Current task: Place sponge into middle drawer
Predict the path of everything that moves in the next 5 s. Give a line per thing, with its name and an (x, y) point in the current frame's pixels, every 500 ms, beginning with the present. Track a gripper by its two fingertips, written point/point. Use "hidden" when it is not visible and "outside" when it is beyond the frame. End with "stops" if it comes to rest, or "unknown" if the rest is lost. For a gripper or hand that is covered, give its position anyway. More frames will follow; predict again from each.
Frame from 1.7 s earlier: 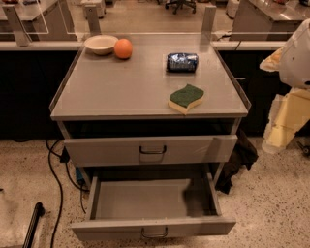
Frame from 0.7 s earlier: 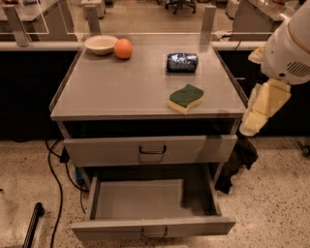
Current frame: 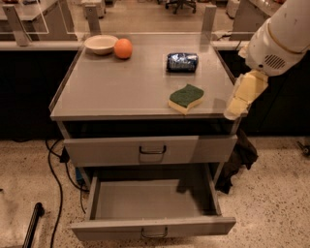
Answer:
robot gripper: (230, 117)/(239, 53) (224, 113)/(236, 53) (216, 112)/(229, 55) (205, 111)/(220, 58) (193, 110)/(209, 63) (185, 112)/(199, 68) (177, 114)/(189, 72) (176, 118)/(187, 77) (176, 118)/(186, 80) (176, 117)/(183, 86) (176, 113)/(180, 90)

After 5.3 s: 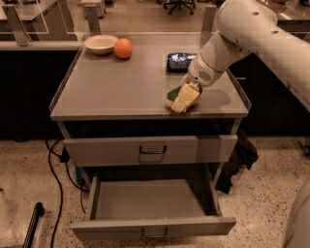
green and yellow sponge: (184, 97) (185, 100) (188, 107) (192, 113) (192, 130) (190, 146) (190, 147) (190, 164) (187, 182) (186, 193) (186, 195)
robot gripper: (176, 110)/(179, 90) (177, 113)/(180, 92) (182, 121)/(185, 97) (187, 129)/(189, 102) (187, 146)/(189, 116) (186, 162)/(188, 132) (186, 164)/(188, 133) (186, 181)/(187, 149) (184, 198)/(184, 166) (182, 209)/(182, 177) (183, 211)/(182, 178)

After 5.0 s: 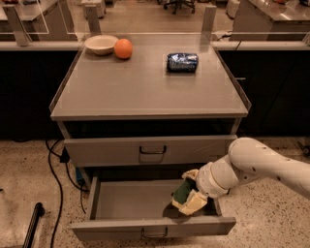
green and yellow sponge: (186, 195) (182, 200) (178, 203) (170, 202) (168, 201) (167, 198) (167, 195) (167, 195) (166, 196) (165, 196) (163, 196)
robot gripper: (183, 211)/(182, 178) (180, 217)/(179, 183) (175, 220)/(173, 186) (168, 219)/(166, 186) (165, 217)/(164, 184) (164, 214)/(164, 182) (164, 209)/(163, 179) (163, 209)/(163, 180) (162, 209)/(163, 181) (161, 210)/(162, 181) (160, 210)/(161, 182)

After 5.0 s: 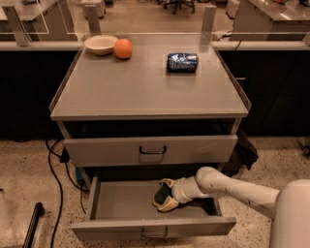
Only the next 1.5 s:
robot gripper: (160, 210)/(161, 182) (160, 210)/(161, 182) (162, 213)/(163, 178) (165, 216)/(165, 175)

